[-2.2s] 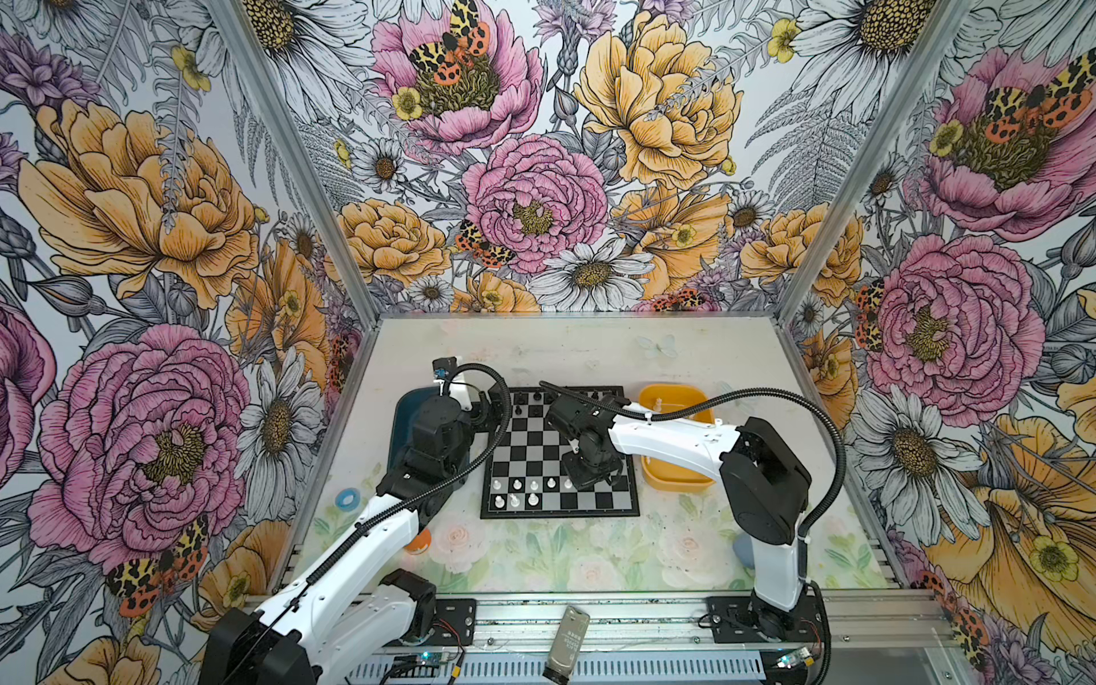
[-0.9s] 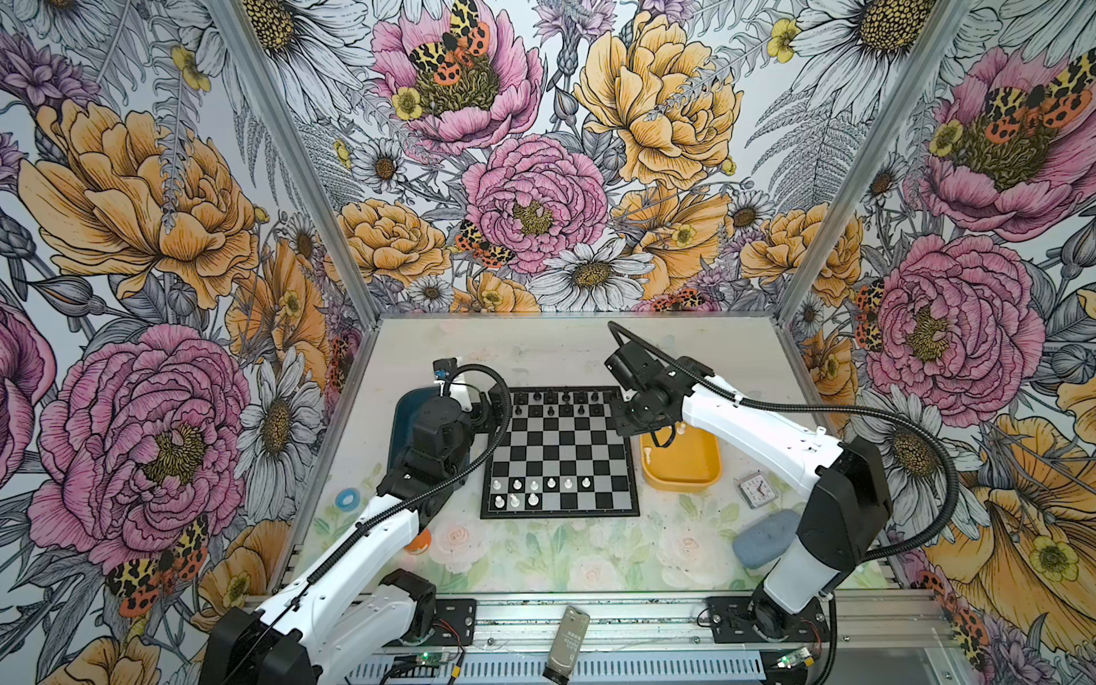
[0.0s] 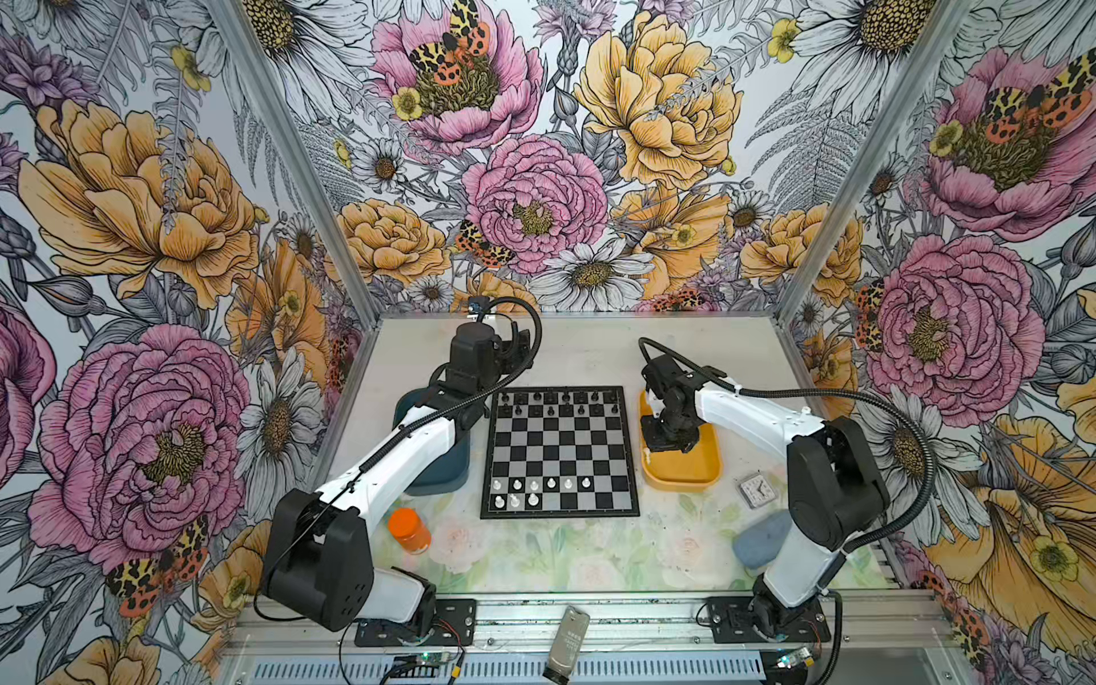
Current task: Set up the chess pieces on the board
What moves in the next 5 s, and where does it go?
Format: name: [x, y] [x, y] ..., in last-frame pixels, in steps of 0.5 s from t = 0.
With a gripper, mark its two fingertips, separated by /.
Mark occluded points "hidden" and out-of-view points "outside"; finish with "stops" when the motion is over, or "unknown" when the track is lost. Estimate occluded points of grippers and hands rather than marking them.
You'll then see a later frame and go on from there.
robot's left gripper: [488, 336]/[528, 333] [491, 338]/[531, 336] [492, 339]/[532, 337] [492, 339]/[532, 338] [491, 338]/[532, 337] [490, 341]/[530, 340] [490, 341]/[531, 340] [491, 341]/[531, 341] [492, 342]/[532, 341] [506, 343]/[543, 346] [517, 346]/[554, 352]
robot's right gripper: [651, 449]/[662, 448] [643, 450]/[654, 449] [642, 452]/[652, 451] [641, 450]/[655, 450] [638, 452]/[652, 453] [639, 454]/[650, 455] [640, 452]/[647, 453] [644, 450]/[646, 450] [648, 447]/[650, 447] [655, 426]/[657, 426] [653, 432]/[655, 433]

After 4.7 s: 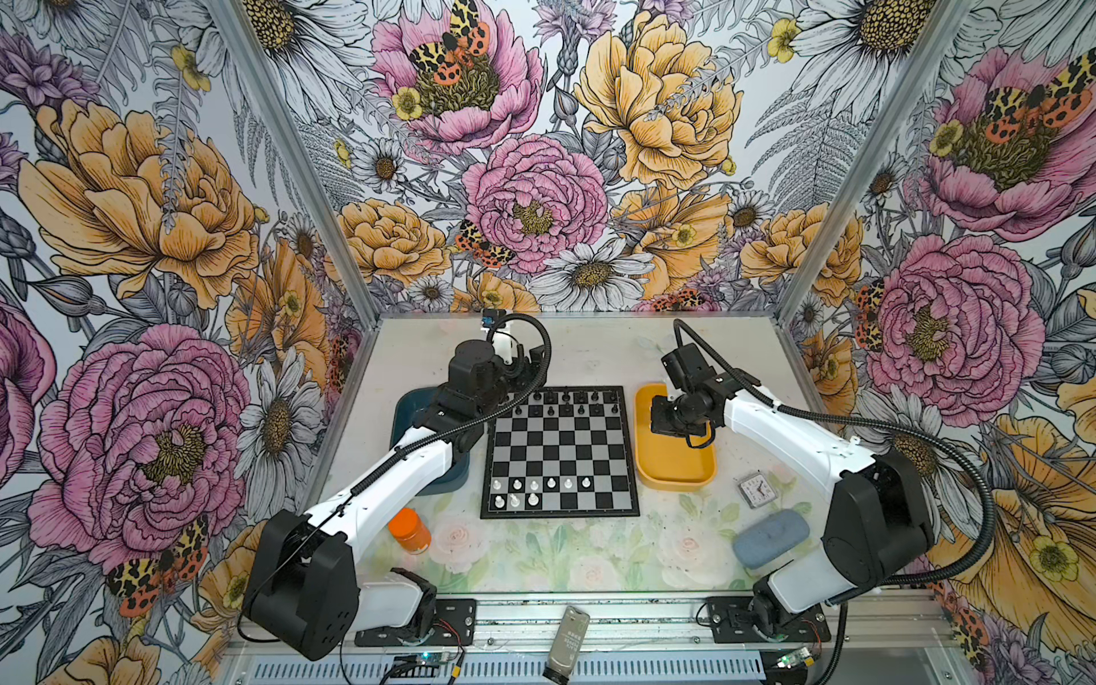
white chess bishop: hidden [647, 440] [630, 462] hidden hidden hidden hidden hidden hidden [664, 406] [664, 406]
robot's left gripper: [512, 343]/[549, 347] [519, 350]/[556, 356] [518, 355]/[554, 361] [514, 358]/[550, 365] [511, 358]/[547, 364] [527, 360]/[562, 368] stops
robot's right gripper: [657, 427]/[659, 427] [647, 437]/[649, 438] [634, 465]/[636, 465] [626, 490]/[628, 491] [628, 469]/[630, 468] [673, 451]/[675, 451] [669, 431]/[671, 432] [667, 413]/[669, 413] [667, 408]/[669, 409] [663, 404]/[670, 404] [669, 393]/[677, 394]

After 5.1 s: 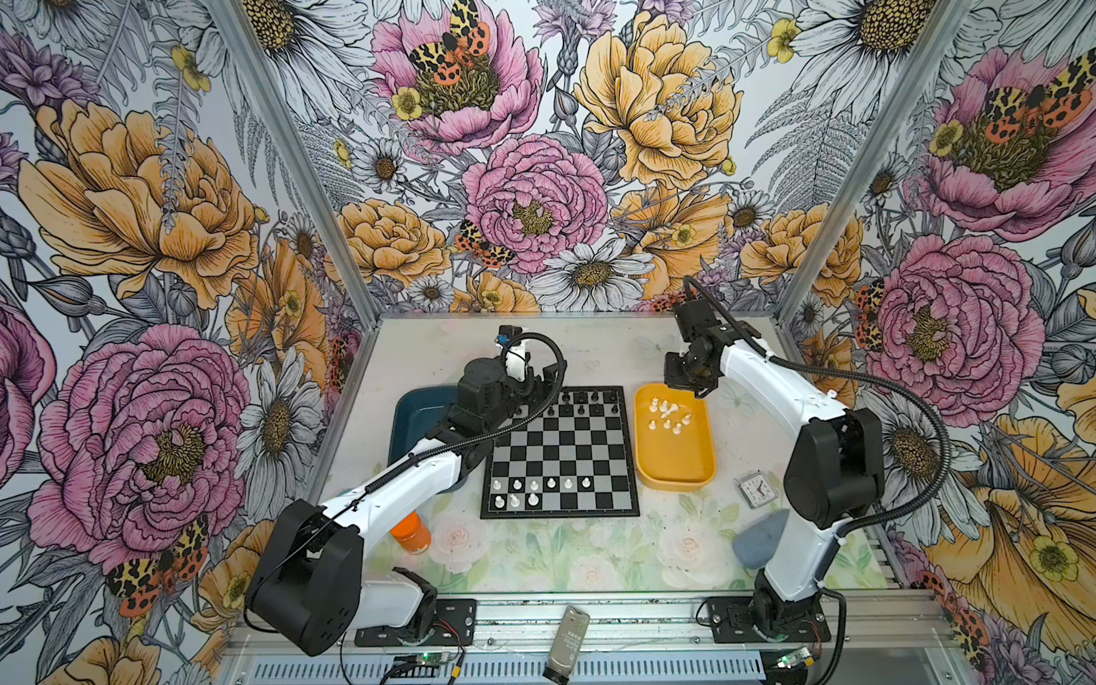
robot's right gripper: [674, 383]/[681, 384] [671, 399]/[677, 400] [665, 402]/[673, 402] [663, 402]/[671, 402] [663, 398]/[671, 399] [663, 400]/[669, 401] [664, 400]/[667, 401] [664, 400]/[667, 401] [666, 401]/[669, 402] [670, 397]/[674, 397] [660, 398]/[664, 398]

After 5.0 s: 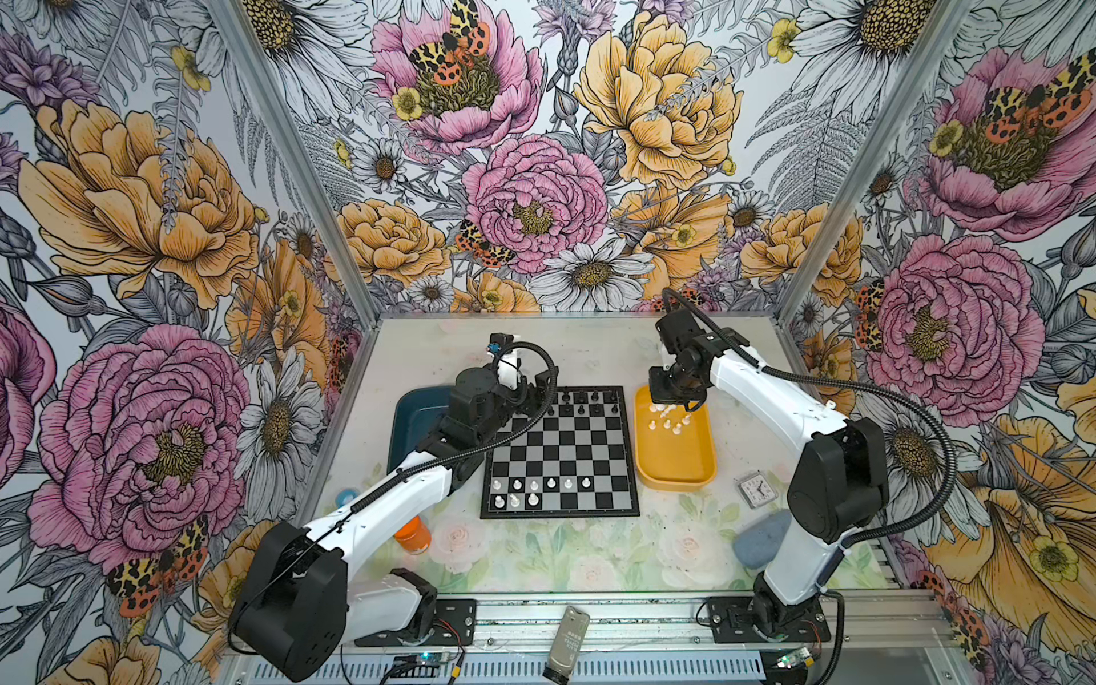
robot's left gripper: [521, 361]/[557, 370] [504, 369]/[541, 377] [499, 380]/[537, 388] stops
robot's right gripper: [660, 398]/[664, 398] [626, 425]/[629, 425] [599, 470]/[602, 469] [587, 488]/[590, 487] [586, 496]/[589, 494] [583, 494]/[586, 493] [581, 494]/[588, 492] [587, 488]/[600, 484] [661, 427]/[664, 427] [660, 418]/[668, 418] [652, 424]/[660, 423]

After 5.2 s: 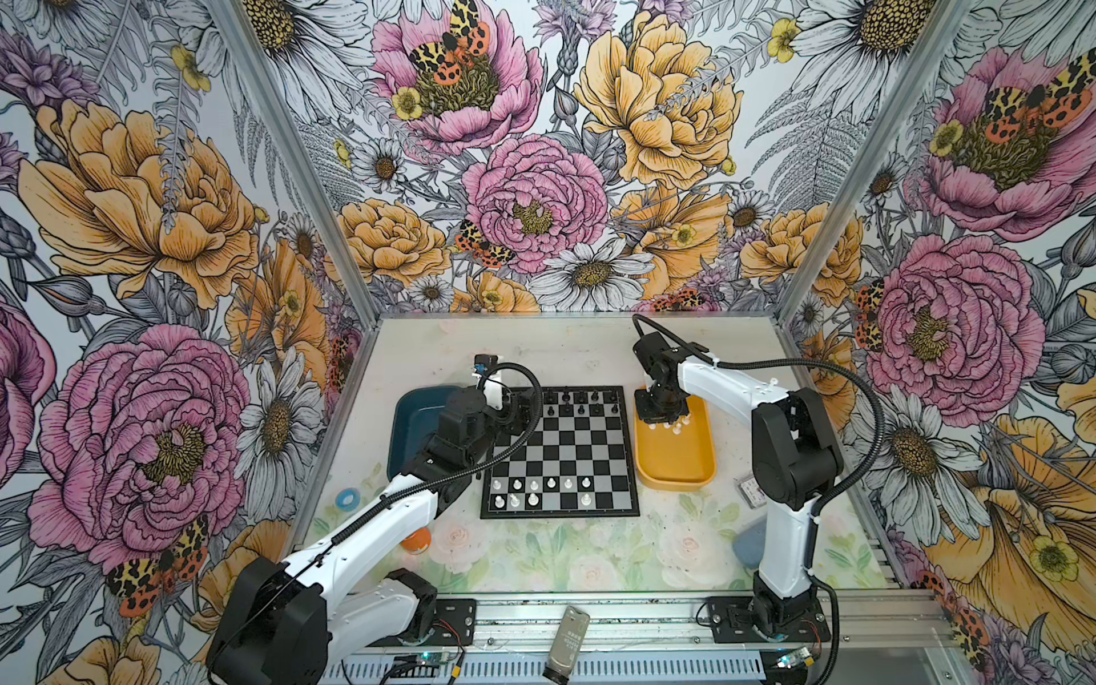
robot's right gripper: [650, 421]/[659, 420] [651, 420]/[660, 420] [650, 421]/[658, 421] [650, 421]/[657, 420] [652, 423]/[655, 423] [654, 416]/[656, 416] [618, 425]/[620, 425] [612, 464]/[614, 464] [600, 481]/[602, 480] stops

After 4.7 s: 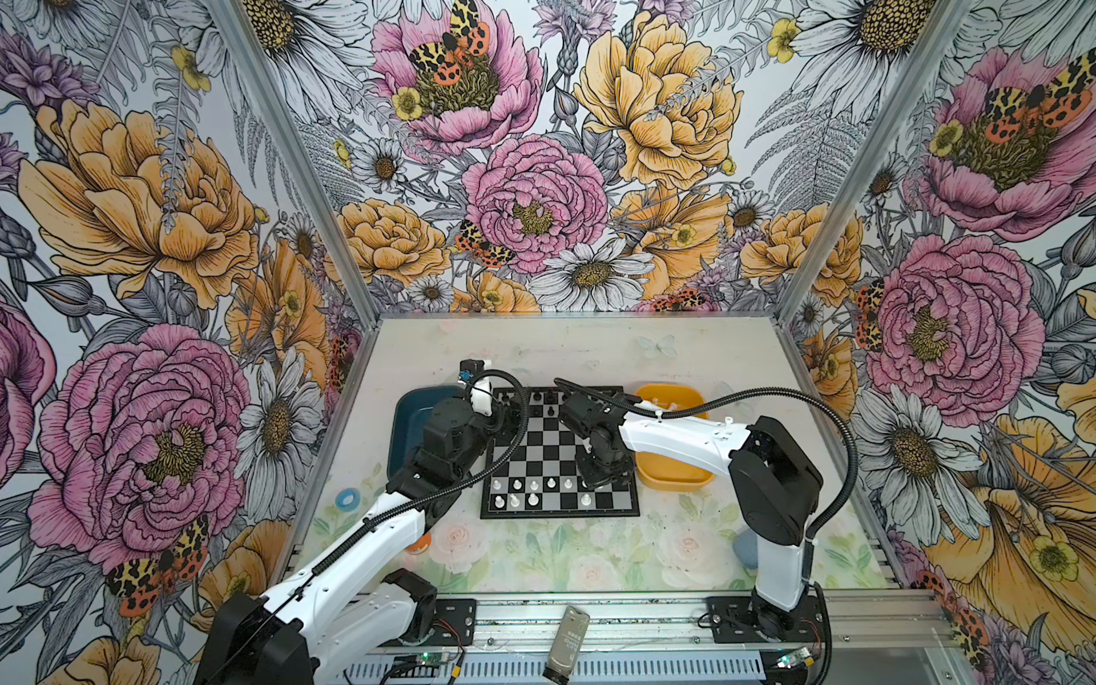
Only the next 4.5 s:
robot's right gripper: [600, 481]/[602, 480] [600, 481]/[602, 480] [598, 482]/[608, 478] [598, 475]/[609, 471] [641, 425]/[652, 424] [674, 414]/[684, 414] [669, 421]/[678, 420] stops

